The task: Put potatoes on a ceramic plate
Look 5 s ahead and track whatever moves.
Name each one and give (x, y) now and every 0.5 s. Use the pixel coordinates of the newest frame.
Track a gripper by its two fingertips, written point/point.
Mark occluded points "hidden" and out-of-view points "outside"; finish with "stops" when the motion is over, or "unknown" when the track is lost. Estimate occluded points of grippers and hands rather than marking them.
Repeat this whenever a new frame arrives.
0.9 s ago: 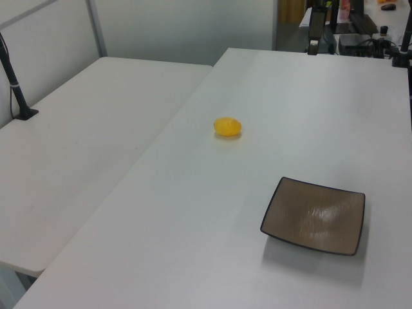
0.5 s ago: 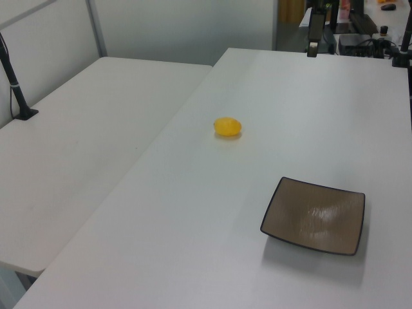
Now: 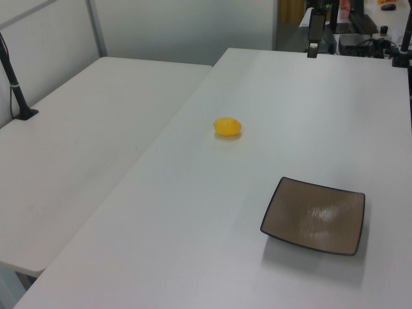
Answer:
gripper: (314, 46)/(312, 57) (305, 46)/(303, 58) (286, 42)/(279, 52) (256, 45)/(245, 55) (239, 60)/(227, 70) (235, 83)/(222, 94) (234, 98)/(222, 109) (231, 107)/(219, 120) (231, 113)/(220, 127) (231, 120)/(222, 133) (229, 123)/(222, 133)

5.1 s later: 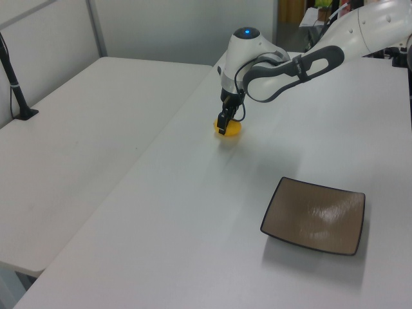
yellow potato: (227, 127) (234, 94) (270, 65) (301, 79) (323, 117) (326, 166) (315, 210) (316, 215) stops
gripper: (229, 123)/(222, 133) (234, 91)/(226, 101) (270, 61)/(264, 70) (304, 75)/(302, 86) (323, 112)/(320, 125) (326, 161)/(322, 177) (315, 205)/(310, 221) (315, 208)/(310, 228) (307, 194)/(301, 217) (313, 99)/(298, 114) (322, 52)/(304, 63)

